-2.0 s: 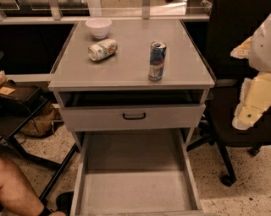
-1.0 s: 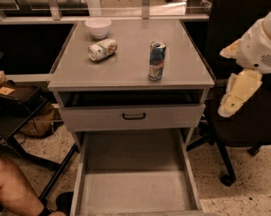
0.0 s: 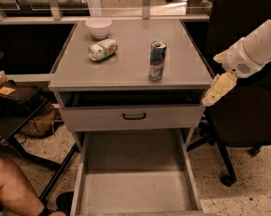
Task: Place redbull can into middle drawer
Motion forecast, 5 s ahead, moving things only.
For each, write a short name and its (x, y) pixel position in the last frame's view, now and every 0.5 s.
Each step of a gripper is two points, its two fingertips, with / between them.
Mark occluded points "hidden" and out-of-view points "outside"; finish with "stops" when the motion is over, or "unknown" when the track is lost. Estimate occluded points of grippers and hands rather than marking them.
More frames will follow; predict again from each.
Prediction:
robot gripper with yellow fingers: (205, 103)/(214, 59) (200, 99)/(208, 57) (192, 89)/(202, 51) (185, 83)/(196, 46) (179, 81)/(191, 45) (175, 79)/(186, 45) (175, 78)/(184, 46) (179, 76)/(186, 46) (184, 75)/(190, 44) (189, 73)/(194, 43) (185, 73)/(188, 43)

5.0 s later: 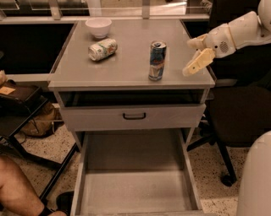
blue and silver Red Bull can: (157, 61) (157, 61) (157, 61) (157, 61) (157, 61) (156, 60) (154, 57) (155, 55) (155, 54) (159, 55) (162, 57)
robot gripper with yellow fingers: (185, 73)/(188, 43) (182, 73)/(185, 42) (172, 72)/(176, 42) (165, 70)/(167, 41) (159, 71)/(162, 42) (155, 70)/(159, 44) (151, 66)/(155, 49) (152, 65)/(156, 49) (152, 63)/(157, 49) (156, 64)/(160, 49) (158, 67)/(163, 52)

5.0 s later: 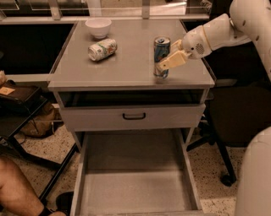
blue and silver Red Bull can: (162, 57) (168, 65) (180, 78) (195, 91) (197, 101) (191, 112) (182, 132) (180, 136) (177, 140) (175, 150) (169, 157)
robot gripper with yellow fingers: (158, 67)/(163, 52) (164, 76)/(169, 61) (174, 89)/(181, 72) (189, 103)/(196, 86) (191, 111)/(198, 95) (185, 121)/(192, 107) (176, 140)/(183, 128) (174, 143)/(181, 132) (171, 147)/(178, 136) (168, 157)/(176, 147) (162, 164)/(170, 155)

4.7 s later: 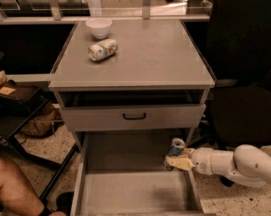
blue and silver Red Bull can: (174, 154) (167, 159) (163, 161) (159, 163) (153, 165) (148, 167) (143, 169) (139, 170) (139, 171) stops
robot gripper with yellow fingers: (166, 160)/(174, 151) (160, 165)/(168, 156) (156, 167)/(164, 158) (153, 169)/(160, 160) (147, 171)/(154, 163) (142, 173)/(149, 164) (137, 174)/(145, 166) (134, 176)/(141, 167) (133, 177)/(141, 168) stops

